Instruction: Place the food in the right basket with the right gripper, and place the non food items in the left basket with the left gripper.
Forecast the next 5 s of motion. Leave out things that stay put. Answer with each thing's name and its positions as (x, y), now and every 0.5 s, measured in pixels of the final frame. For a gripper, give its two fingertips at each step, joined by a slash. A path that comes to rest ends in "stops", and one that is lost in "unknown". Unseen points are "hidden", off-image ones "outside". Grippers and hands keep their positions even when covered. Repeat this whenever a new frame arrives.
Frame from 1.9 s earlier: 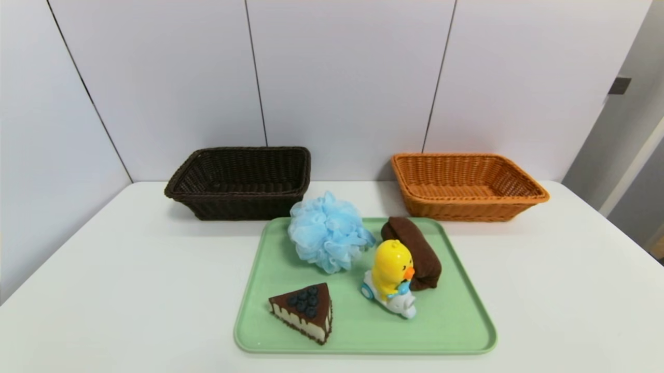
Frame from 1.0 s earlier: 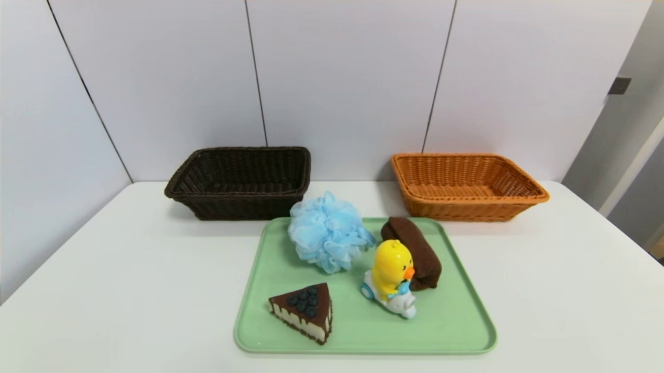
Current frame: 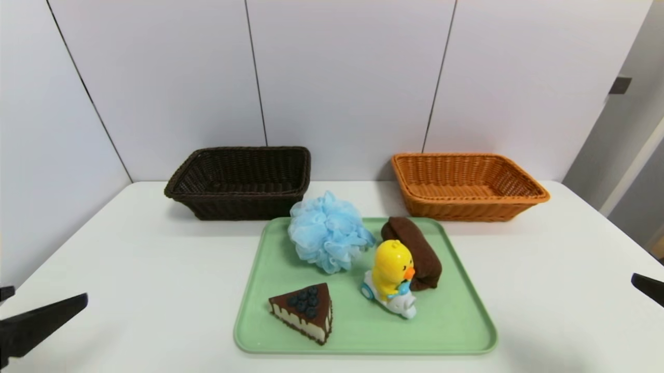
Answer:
blue bath sponge: (329, 232) (329, 232) (329, 232) (329, 232) (329, 232) (329, 232) (330, 232) (329, 229) (324, 219) (317, 201) (311, 184)
robot's left gripper: (8, 294)/(80, 297) (91, 238)/(150, 231) (184, 218)/(239, 202) (250, 230)/(309, 215) (283, 232)/(341, 230) (291, 234)/(344, 234) (302, 232)/(351, 231) (304, 237)/(343, 237) (318, 230)/(325, 230) (308, 219)/(316, 218) (306, 210)/(315, 210)
robot's right gripper: (633, 290)/outside (588, 261)/(649, 262) (569, 251)/(629, 253) (566, 254)/(626, 256) (566, 256)/(625, 259) (567, 261)/(627, 263) (568, 266)/(628, 269) (569, 267)/(628, 270) (567, 269)/(626, 271) (565, 263)/(621, 264) (568, 238)/(617, 238)

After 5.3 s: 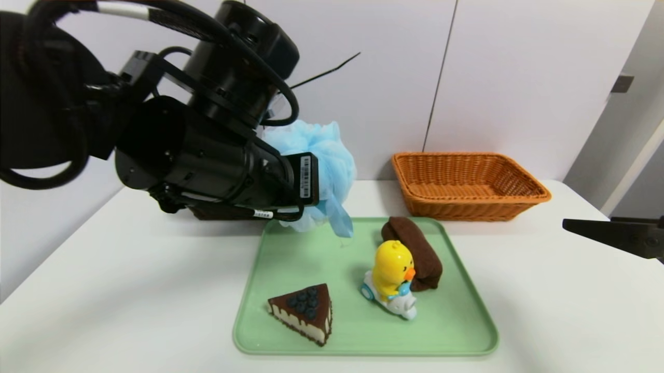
blue bath sponge: (307, 174) (259, 127) (219, 124) (218, 138) (221, 150) (227, 168) (230, 176) stops
robot's left gripper: (297, 197)/(307, 196) (251, 147)/(261, 146) (209, 138)/(217, 136) (208, 152)/(215, 151) (210, 161)/(218, 159) (198, 160)/(229, 154) (173, 135)/(217, 125) (159, 131)/(213, 118) (190, 169)/(250, 160) (215, 180)/(275, 175) (214, 189)/(274, 184)
robot's right gripper: (566, 232)/(611, 229) (558, 230)/(600, 226) (556, 235)/(598, 231) (567, 221)/(608, 217) (597, 211)/(633, 204) (597, 216)/(633, 209) (594, 222)/(630, 214) (593, 222)/(630, 217) (587, 228)/(625, 223) stops

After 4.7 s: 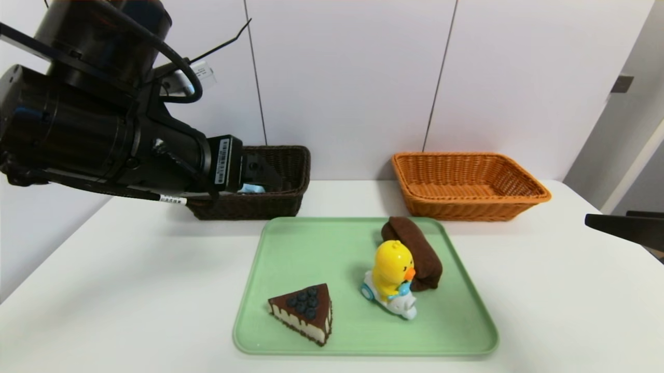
chocolate cake slice: (304, 312) (304, 312) (304, 312) (304, 312) (304, 312) (304, 312) (304, 312) (304, 312) (304, 312) (305, 311) (301, 299)
robot's left gripper: (217, 184)/(277, 178) (208, 191)/(269, 187) (169, 202)/(233, 199) (125, 211)/(192, 204) (67, 238)/(139, 227) (42, 250)/(116, 238) (37, 250)/(111, 237) stops
robot's right gripper: (587, 229)/(626, 224) (581, 224)/(618, 217) (515, 192)/(549, 185) (401, 185)/(439, 173) (299, 206)/(347, 185) (262, 258)/(310, 223) (270, 298)/(309, 255) (283, 320)/(315, 271) (293, 335)/(320, 281) (297, 332)/(315, 292) (298, 315)/(310, 290)

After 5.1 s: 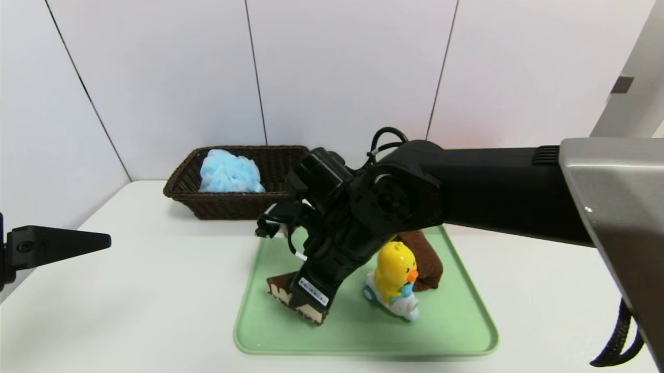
chocolate cake slice: (300, 294) (319, 228) (383, 159) (448, 142) (465, 160) (462, 172) (452, 183) (445, 190) stops
robot's left gripper: (34, 248)/(107, 234) (34, 247)/(108, 233) (42, 249)/(114, 235) (49, 247)/(120, 234) (53, 245)/(124, 232) (53, 245)/(125, 232) (53, 244)/(125, 231) (94, 223)/(157, 209) (179, 201)/(230, 194) (256, 196)/(293, 204) (296, 221)/(316, 248)
robot's right gripper: (295, 306)/(308, 282) (314, 232)/(330, 216) (381, 159)/(398, 153) (446, 148)/(463, 145) (464, 165)/(480, 164) (460, 174)/(485, 172) (461, 168)/(492, 167) (487, 151)/(526, 155) (526, 165)/(573, 172) (567, 181)/(614, 185) (596, 213)/(641, 212)

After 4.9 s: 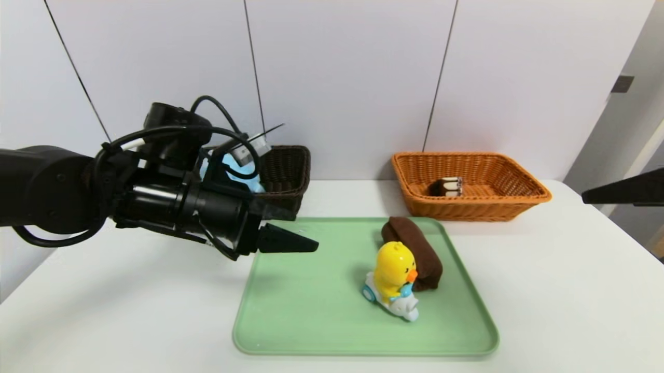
robot's left gripper: (293, 218)/(314, 244) (324, 234)/(338, 268) (356, 241)/(366, 285) (367, 252)/(370, 300) (377, 257)/(380, 304) (383, 257)/(386, 303) (388, 262)/(390, 308) (393, 269)/(395, 316) (397, 272)/(399, 320) (399, 274)/(401, 322) (400, 284)/(401, 308)
robot's right gripper: (592, 208)/(637, 207) (606, 227)/(648, 222) (607, 232)/(650, 226) (608, 233)/(650, 227) (617, 239)/(658, 232) stops

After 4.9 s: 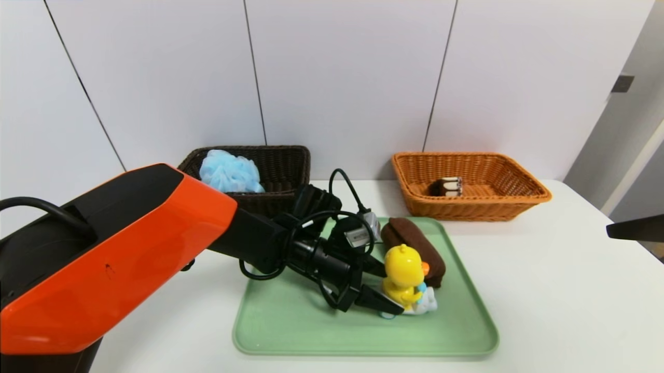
yellow duck scooter toy: (405, 283) (407, 283) (408, 283) (406, 279) (401, 273) (383, 250) (338, 197) (298, 158) (280, 146) stops
robot's left gripper: (399, 283)/(401, 309) (400, 284)/(400, 307) (400, 282)/(401, 306) (397, 279)/(398, 303) (391, 274)/(392, 298) (377, 256)/(378, 280) (334, 202)/(336, 221) (283, 158)/(288, 172) (272, 155)/(277, 166) stops

